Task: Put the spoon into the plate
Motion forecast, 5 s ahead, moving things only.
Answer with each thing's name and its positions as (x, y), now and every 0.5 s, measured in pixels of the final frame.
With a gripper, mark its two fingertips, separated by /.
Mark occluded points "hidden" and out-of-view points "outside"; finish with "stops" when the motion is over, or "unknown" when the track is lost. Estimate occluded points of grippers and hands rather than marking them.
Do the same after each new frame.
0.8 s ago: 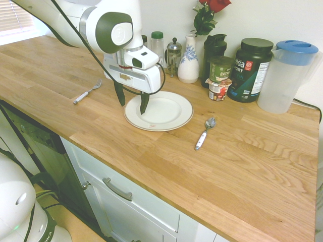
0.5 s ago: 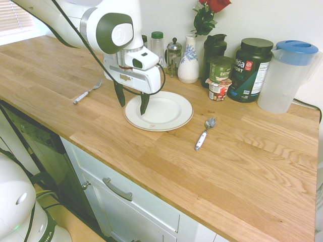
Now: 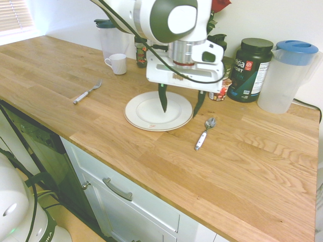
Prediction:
spoon with white handle: (205, 133) (205, 133) (205, 133) (205, 133) (205, 132) (204, 131) (198, 124) (182, 99) (167, 101) (162, 108) (161, 110)
gripper: (193, 114)/(167, 109) (214, 135)/(189, 128) (216, 141)/(191, 134) (212, 140)/(194, 135) (205, 142)/(195, 139) (200, 140)/(199, 140) (205, 127)/(204, 127) (184, 96)/(183, 96) (163, 107)/(162, 107) (159, 116)/(158, 116) (157, 116)/(156, 116)

